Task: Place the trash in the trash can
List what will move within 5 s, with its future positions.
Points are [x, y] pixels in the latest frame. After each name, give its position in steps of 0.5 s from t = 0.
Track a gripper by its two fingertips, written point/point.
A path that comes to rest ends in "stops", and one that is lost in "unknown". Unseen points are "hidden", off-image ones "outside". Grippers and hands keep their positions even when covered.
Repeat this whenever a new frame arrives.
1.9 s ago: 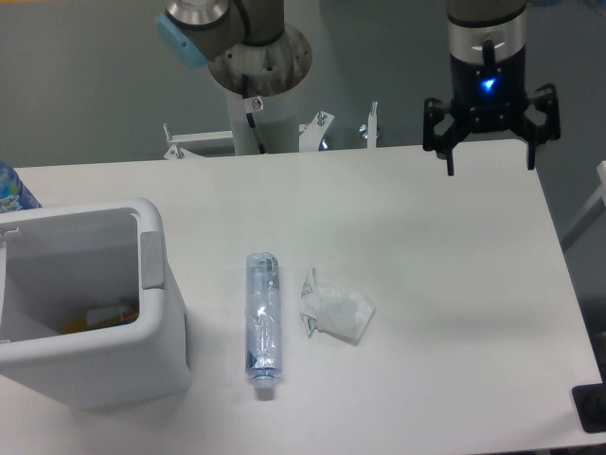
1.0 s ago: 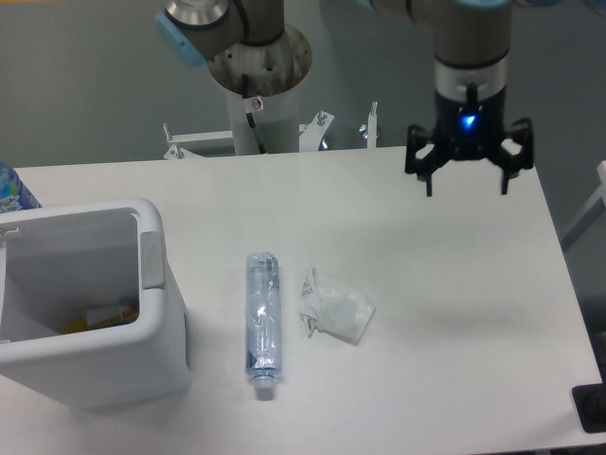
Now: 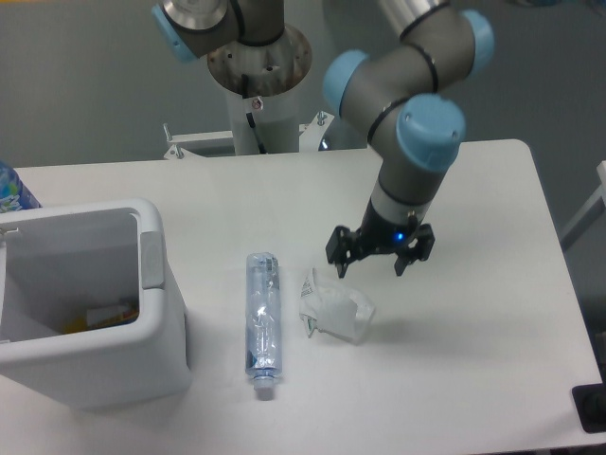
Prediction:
crumpled white wrapper: [335, 309] [335, 309] [335, 309] [335, 309] [356, 315] [376, 333] [374, 344] [336, 336] [209, 302] [104, 283] [91, 286]
gripper: [396, 269]/[342, 270] [388, 301]/[337, 307] [378, 313]/[336, 320] [365, 315]/[344, 319] [364, 323]/[362, 324] [382, 334]/[380, 335] [391, 350]/[388, 350] [375, 327]/[372, 327] [208, 273]/[204, 272] [55, 252]/[51, 251] [70, 268]/[66, 267]

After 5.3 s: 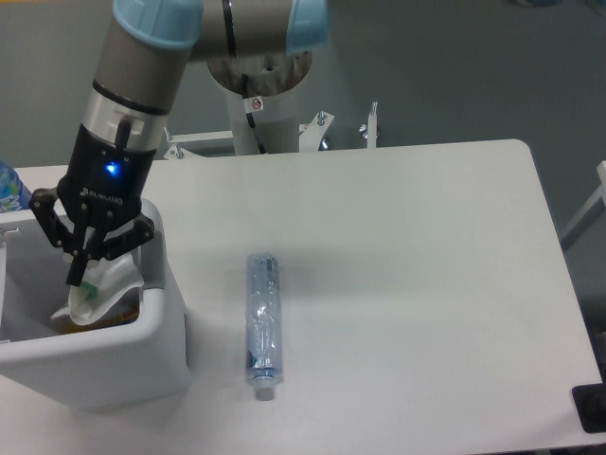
crumpled white wrapper: [101, 290] [95, 293] [89, 297] [104, 311] [114, 318] stops
gripper: [75, 282]/[72, 281] [58, 280]/[53, 279] [54, 280]/[43, 277] [106, 279]/[26, 261] [240, 283]/[161, 284] [336, 337]/[269, 350] [342, 385]/[283, 391] [312, 396]/[256, 401] [296, 394]/[241, 398] [290, 389]/[243, 392] [284, 390]/[247, 392]

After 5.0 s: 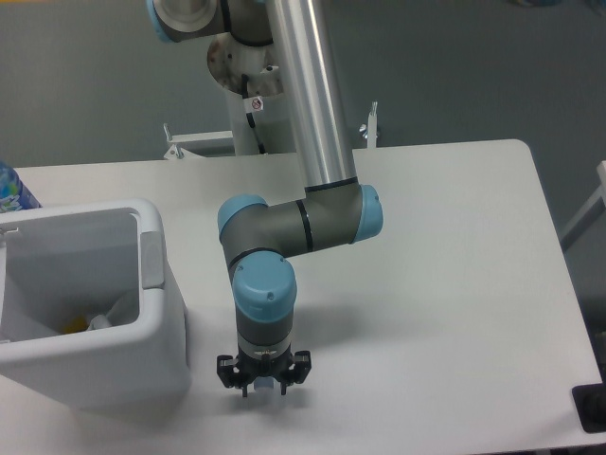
clear plastic bottle: [263, 323] [263, 323] [263, 321] [266, 325] [300, 338] [333, 351] [311, 335] [246, 295] [146, 264] [90, 271] [60, 286]
gripper: [284, 390]/[247, 392] [279, 388]/[250, 390] [276, 386]/[253, 387] [277, 386]/[254, 388] [322, 402]/[299, 404] [378, 416]/[348, 419] [368, 395]/[332, 397] [271, 343]/[230, 340] [145, 297]/[102, 289] [30, 309]/outside [41, 339]/[2, 328]

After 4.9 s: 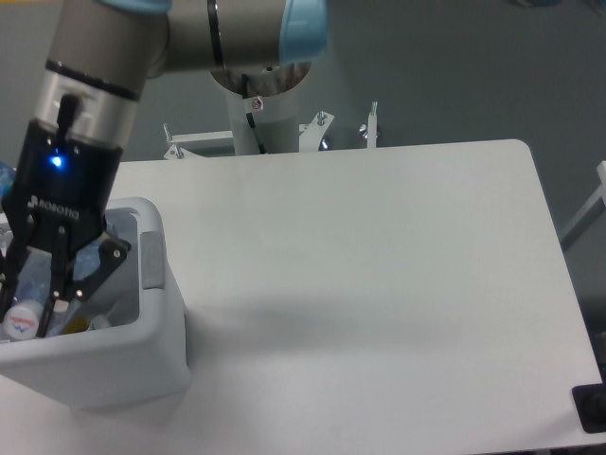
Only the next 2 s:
clear plastic bottle: [59, 282] [63, 297] [91, 310] [85, 322] [83, 324]
gripper: [36, 330]/outside [43, 360]/[6, 349] [66, 347]/outside [217, 346]/[127, 344] [402, 302]/[321, 316]

